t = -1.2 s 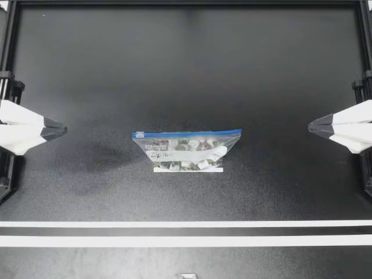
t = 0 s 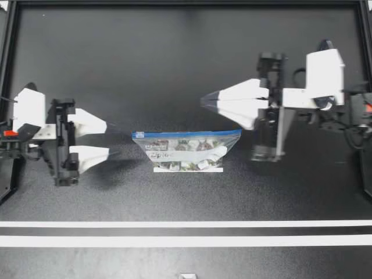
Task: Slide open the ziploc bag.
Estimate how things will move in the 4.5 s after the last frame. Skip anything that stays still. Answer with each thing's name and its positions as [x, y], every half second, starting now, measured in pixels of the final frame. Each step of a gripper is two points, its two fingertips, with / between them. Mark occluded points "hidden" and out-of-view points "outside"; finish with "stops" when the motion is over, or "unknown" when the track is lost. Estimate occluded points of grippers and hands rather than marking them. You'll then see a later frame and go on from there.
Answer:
robot's left gripper: [109, 124]/[113, 149] [130, 124]/[135, 147] [133, 136]/[133, 137] [134, 137]/[134, 137] [134, 137]/[134, 137] [133, 137]/[133, 138] [134, 137]/[134, 137] [134, 138]/[134, 138] [133, 135]/[133, 135] [134, 134]/[134, 134]
robot's right gripper: [213, 107]/[214, 100] [176, 125]/[178, 99] [160, 139]/[161, 114] [149, 164]/[148, 131] [148, 164]/[146, 132] [149, 153]/[149, 141] [161, 142]/[161, 139] [213, 137]/[213, 134] [241, 137]/[241, 134] [242, 139]/[242, 136]

